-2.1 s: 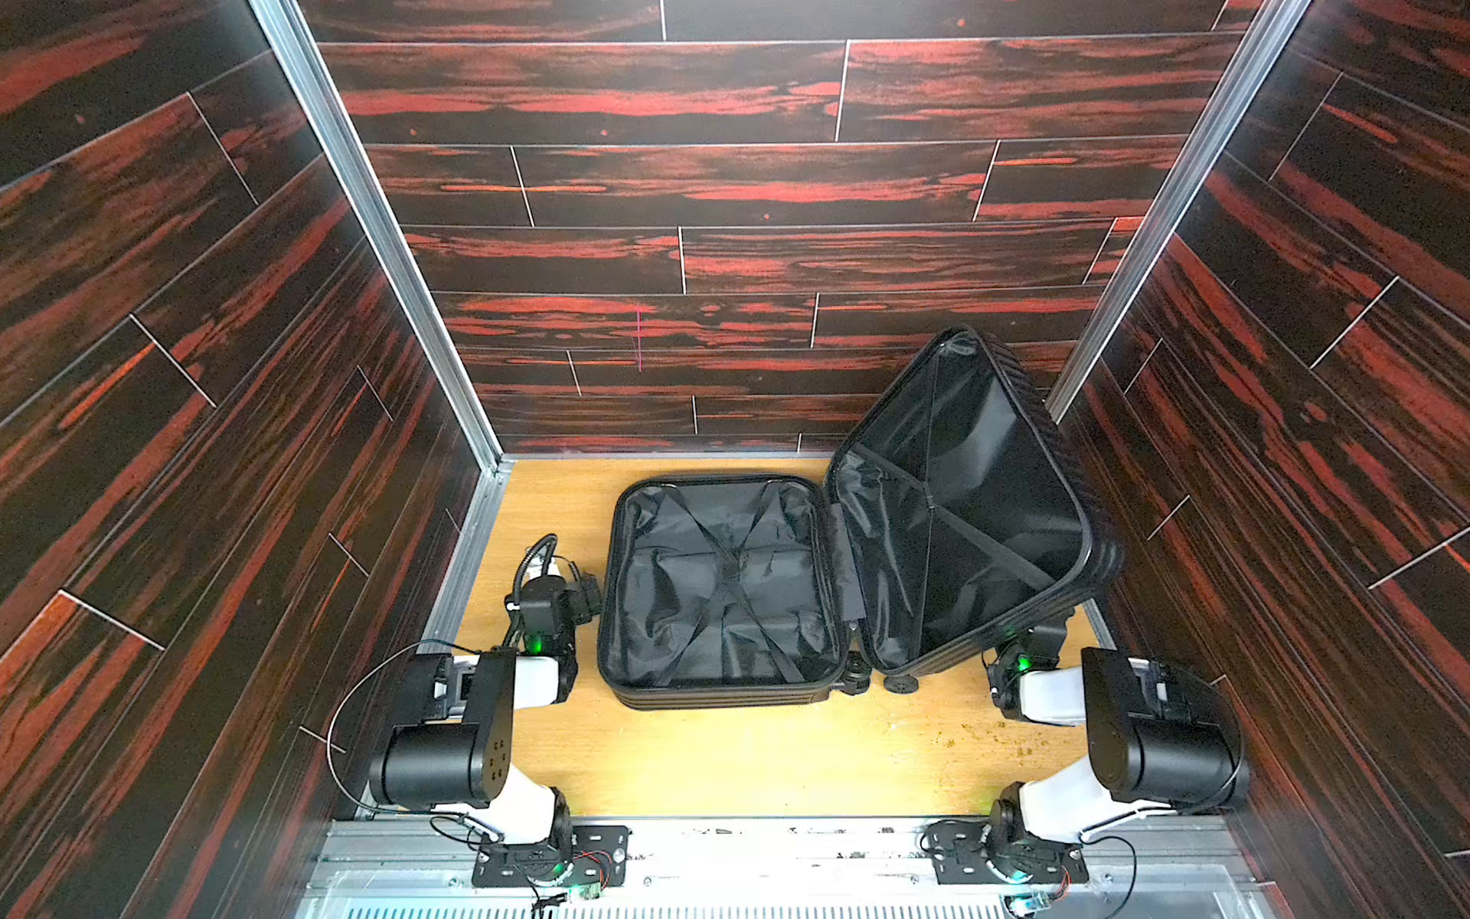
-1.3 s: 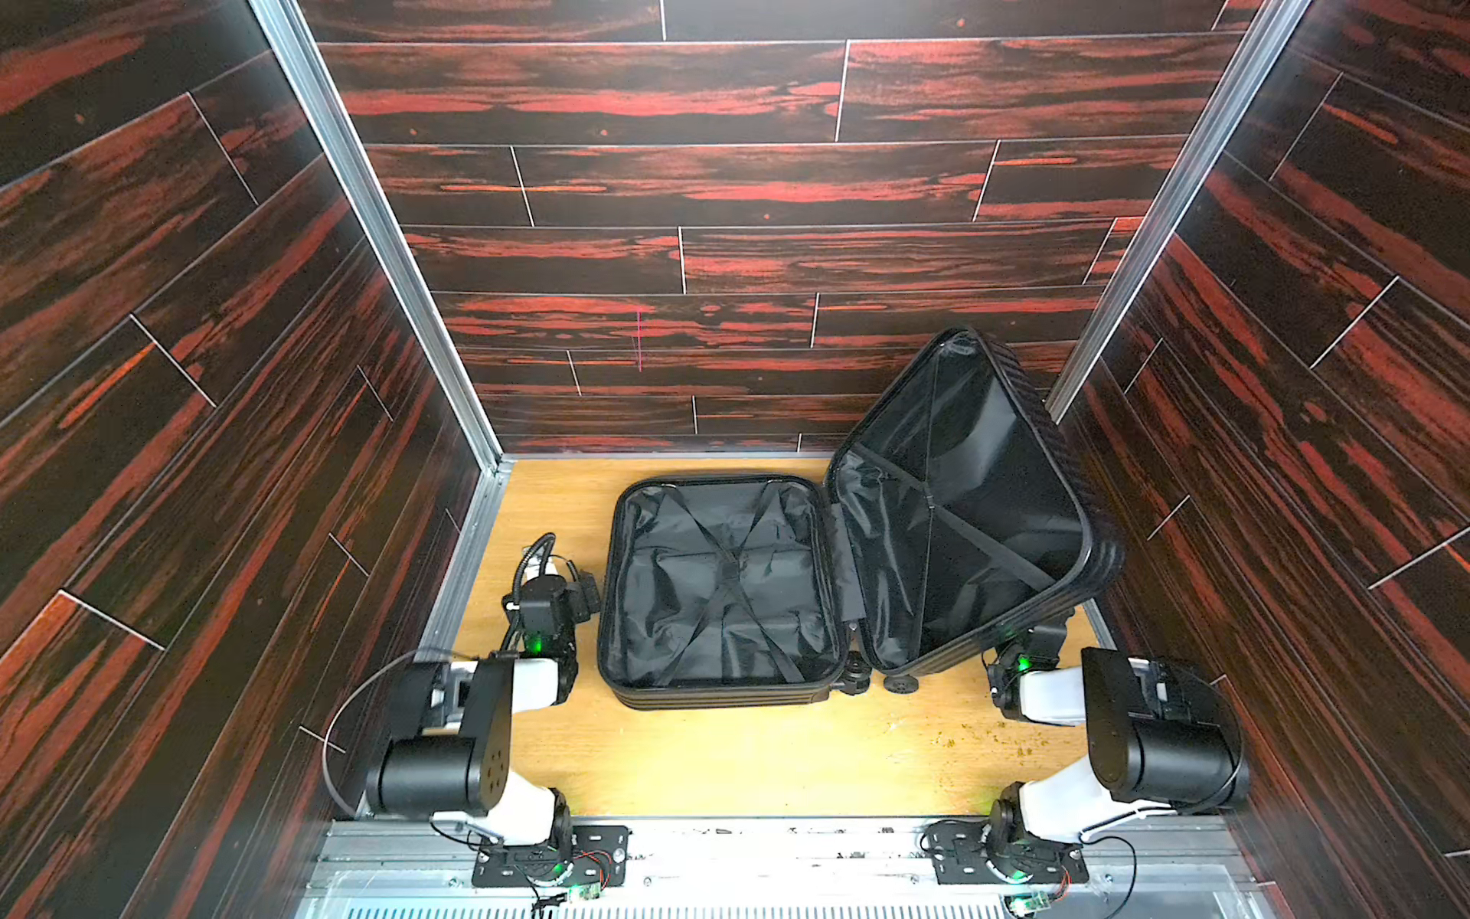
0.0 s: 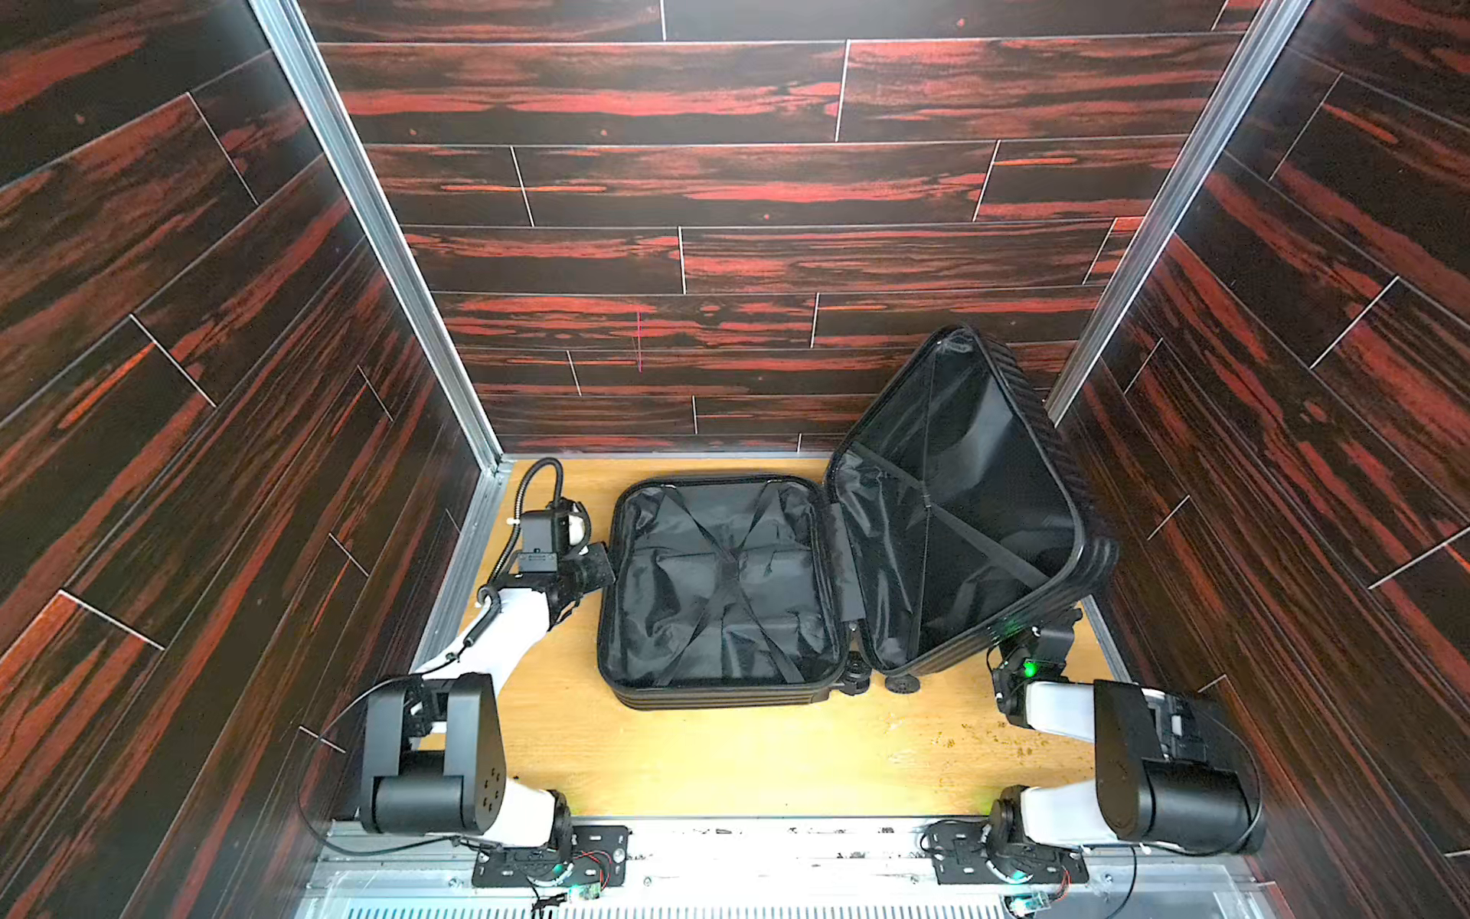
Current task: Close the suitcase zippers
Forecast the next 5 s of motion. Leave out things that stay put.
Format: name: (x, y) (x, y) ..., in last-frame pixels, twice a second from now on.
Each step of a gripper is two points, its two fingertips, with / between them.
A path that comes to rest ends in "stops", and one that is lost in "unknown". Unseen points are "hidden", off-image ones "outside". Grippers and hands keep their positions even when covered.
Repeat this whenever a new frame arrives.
black hard-shell suitcase: (852, 542) (842, 542) (781, 558) (713, 569) (697, 568) (698, 566) (695, 563) (675, 561) (651, 558) (663, 572) (661, 572)
left gripper: (606, 551)/(611, 570) (599, 550)/(604, 569) (547, 524)/(549, 547) (516, 477)/(518, 502) (520, 447)/(521, 472) (537, 429)/(537, 456) (572, 414)/(571, 442) (651, 404)/(648, 431) (761, 442)/(752, 467) (789, 508)/(780, 530) (792, 545)/(781, 565)
right gripper: (1031, 602)/(1050, 600) (1030, 592)/(1045, 592) (1018, 572)/(1011, 590) (1009, 523)/(999, 548) (980, 524)/(973, 551) (949, 552)/(946, 576) (908, 570)/(905, 593) (840, 581)/(833, 604) (806, 582)/(800, 605) (814, 590)/(809, 611) (848, 589)/(847, 610)

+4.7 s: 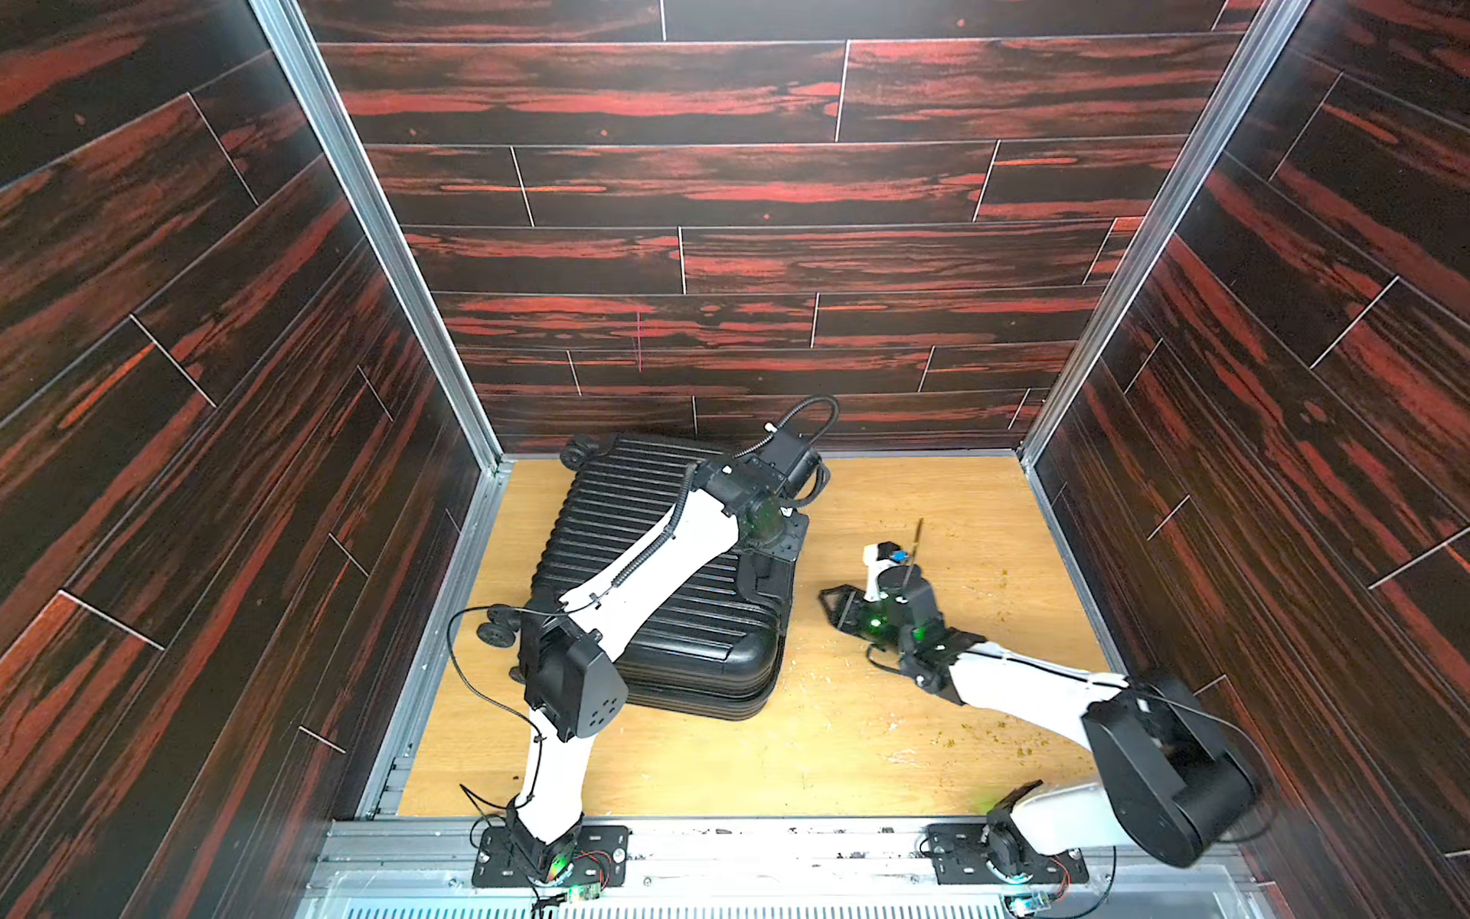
black hard-shell suitcase: (661, 572) (662, 572) (675, 568) (697, 563) (741, 555) (778, 551) (776, 544) (756, 539) (750, 538) (756, 535) (739, 527)
left gripper: (788, 540)/(779, 561) (796, 550)/(784, 568) (810, 558)/(798, 575) (822, 568)/(808, 583) (819, 583)/(802, 597) (815, 599)/(797, 613) (727, 603)/(709, 615) (695, 591)/(678, 606) (703, 582)/(687, 601) (696, 565)/(680, 586) (643, 516)/(639, 537)
right gripper: (825, 590)/(822, 611) (869, 588)/(869, 609) (911, 586)/(911, 606) (946, 584)/(946, 605) (939, 588)/(939, 608) (924, 592)/(924, 610) (880, 602)/(880, 619) (852, 605)/(852, 621) (863, 585)/(864, 604) (910, 558)/(916, 581) (922, 566)/(927, 587)

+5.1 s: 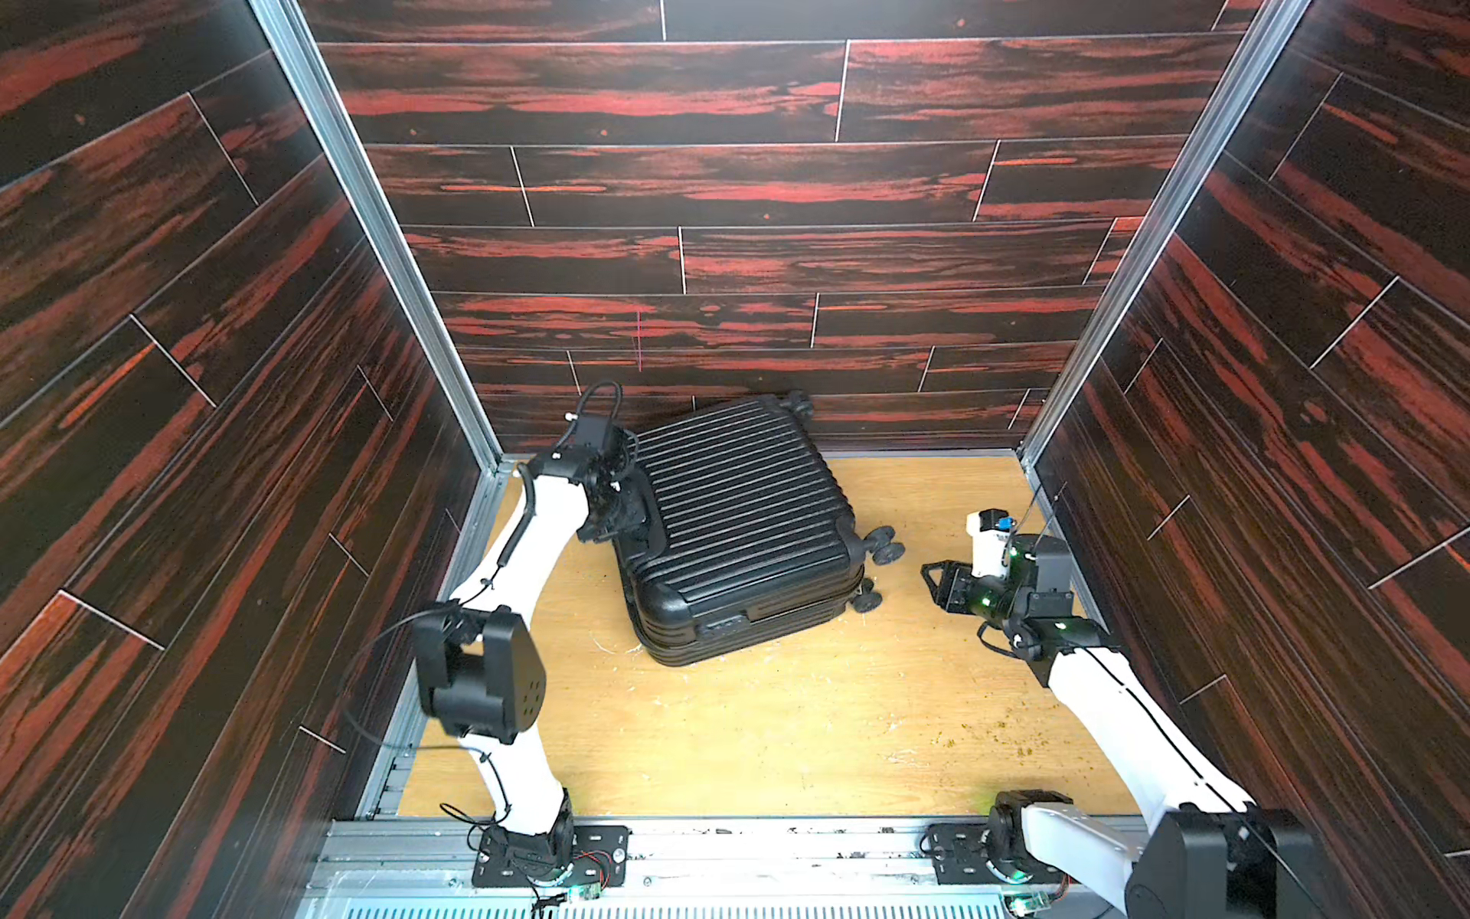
black hard-shell suitcase: (737, 526) (735, 531) (731, 535) (720, 535) (712, 535) (709, 535) (706, 535) stops
left gripper: (636, 510)/(634, 531) (639, 492)/(635, 513) (639, 478)/(634, 498) (630, 477)/(625, 497) (622, 476)/(617, 496) (619, 476)/(615, 496) (617, 476)/(612, 496) (613, 476)/(608, 496) (608, 476)/(604, 496) (613, 474)/(608, 496) (624, 471)/(619, 495)
right gripper: (923, 567)/(928, 588) (902, 596)/(905, 614) (878, 620)/(880, 636) (848, 632)/(847, 647) (824, 641)/(819, 654) (819, 639)/(815, 653) (815, 637)/(810, 651) (809, 636)/(804, 650) stops

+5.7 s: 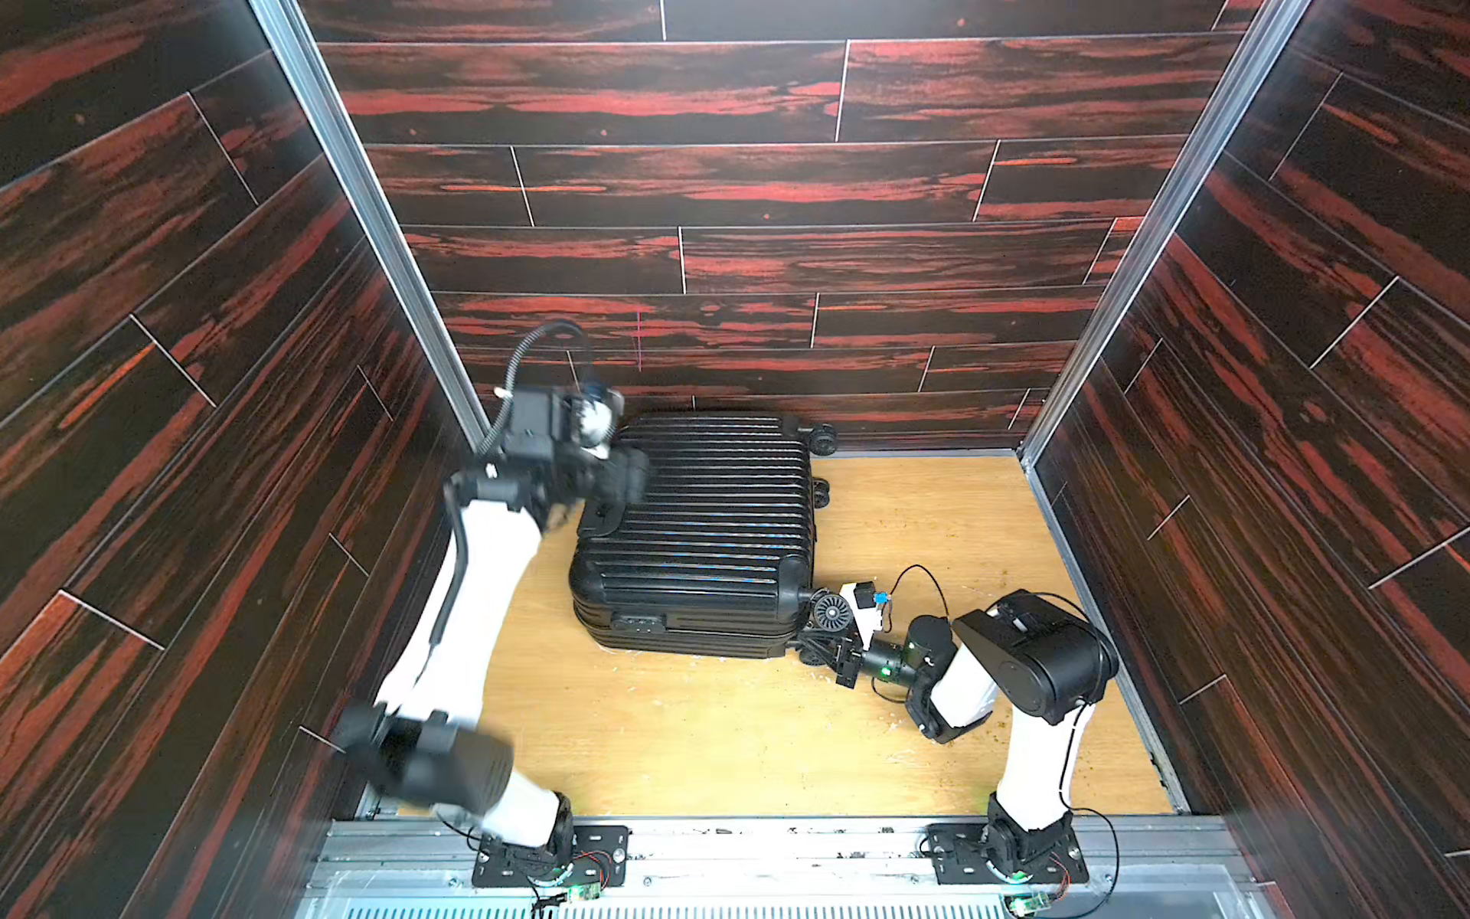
left gripper: (639, 466)/(634, 494) (751, 607)/(735, 627) (799, 604)/(788, 623) (825, 584)/(811, 604) (802, 558)/(789, 579) (779, 532)/(765, 552) (643, 476)/(639, 501) (619, 478)/(616, 501) (616, 491)/(612, 513) (622, 524)/(615, 543) (643, 560)/(631, 578)
right gripper: (797, 636)/(795, 648) (797, 636)/(795, 648) (799, 632)/(797, 641) (811, 618)/(806, 627) (801, 626)/(796, 635) (790, 635)/(785, 644) (787, 636)/(783, 646) (786, 636)/(781, 646) (784, 635)/(780, 644) (781, 632)/(777, 641) (765, 636)/(761, 645)

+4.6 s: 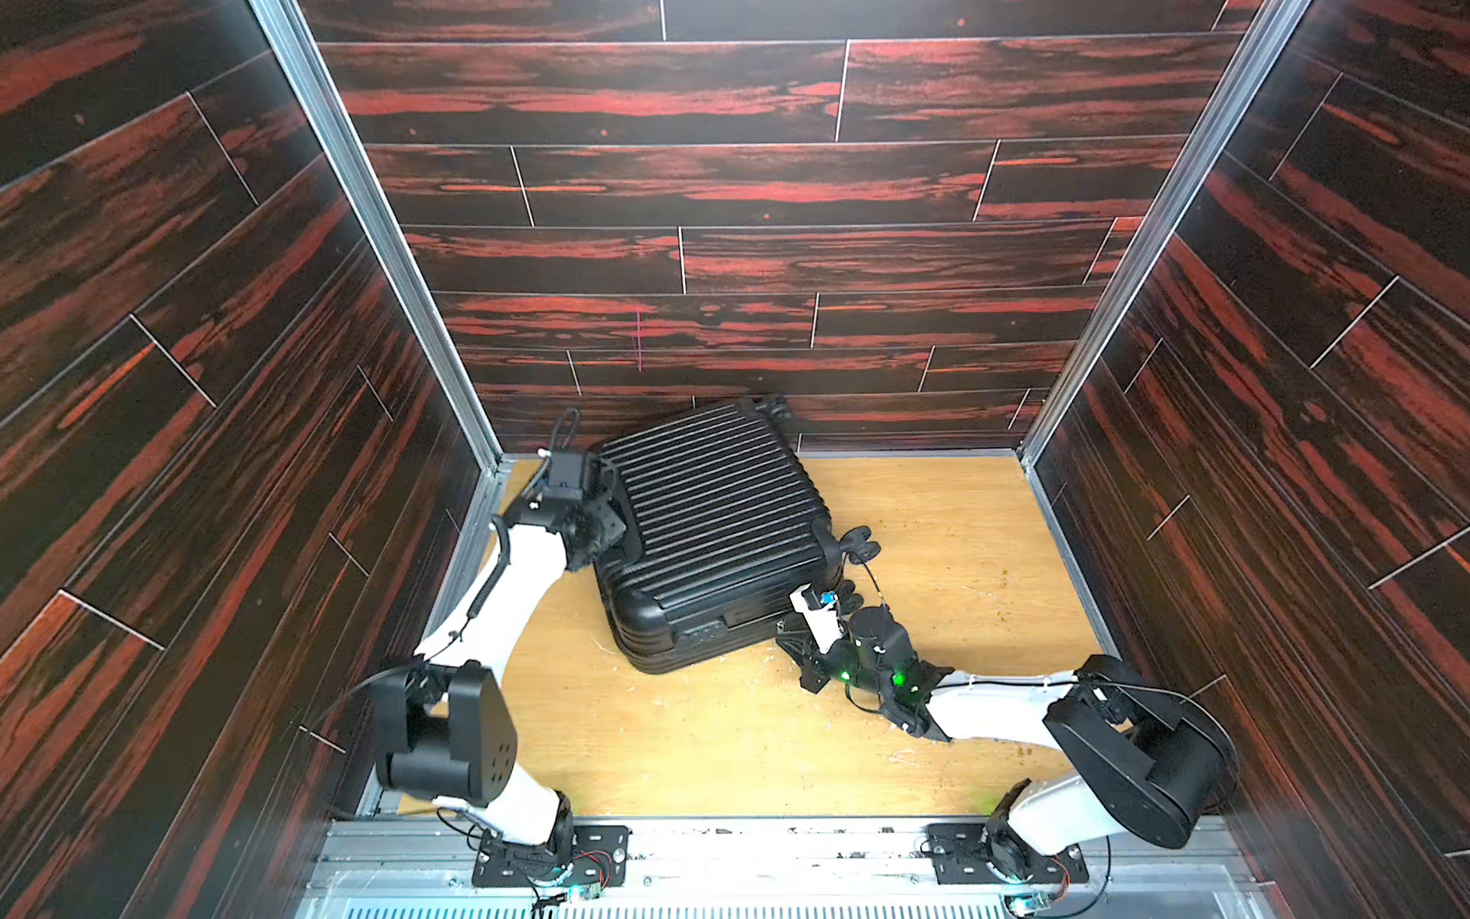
left gripper: (622, 528)/(616, 547) (648, 564)/(635, 582) (668, 567)/(654, 586) (684, 558)/(670, 578) (691, 562)/(677, 581) (686, 588)/(670, 604) (683, 591)/(667, 605) (687, 604)/(670, 616) (694, 611)/(678, 623) (712, 611)/(696, 624) (739, 606)/(722, 620)
right gripper: (781, 632)/(776, 641) (762, 639)/(758, 648) (767, 646)/(763, 655) (790, 646)/(786, 655) (822, 642)/(817, 652) stops

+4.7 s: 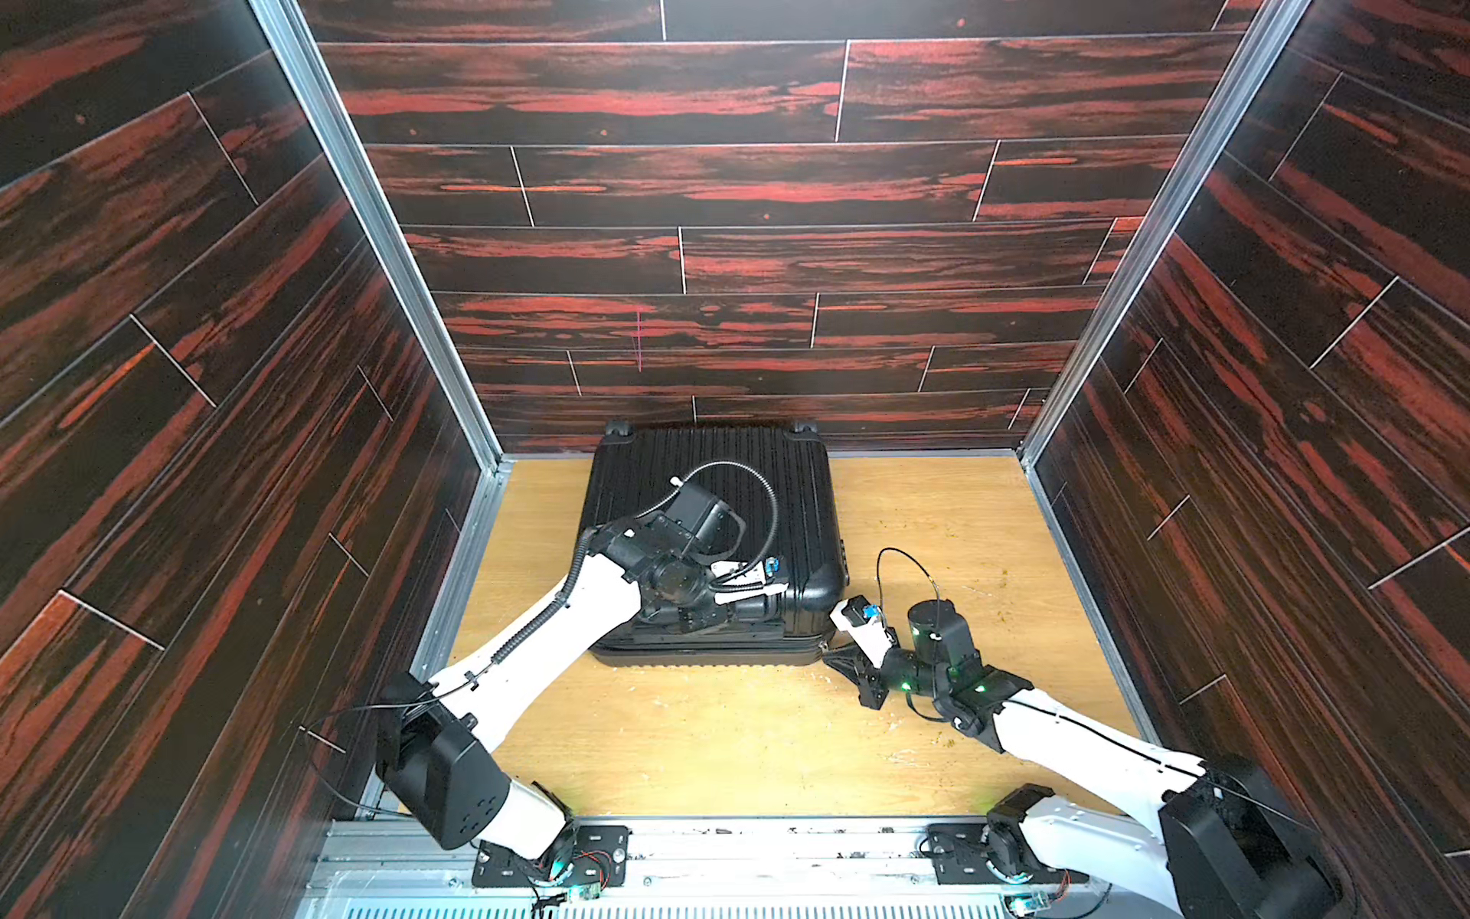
left gripper: (724, 609)/(708, 623) (753, 604)/(735, 618) (778, 583)/(762, 597) (800, 568)/(784, 582) (813, 562)/(797, 575) (815, 558)/(799, 574) (818, 556)/(802, 572) (815, 558)/(799, 574) (815, 558)/(799, 574) (808, 558)/(792, 574) (802, 558)/(786, 574)
right gripper: (825, 646)/(820, 655) (827, 632)/(822, 641) (810, 632)/(805, 641) (794, 632)/(789, 641) (784, 632)/(779, 641) (781, 632)/(776, 641) (781, 632)/(776, 641) (781, 632)/(776, 641) (792, 627)/(786, 636) (783, 629)/(776, 638) (773, 630)/(767, 639)

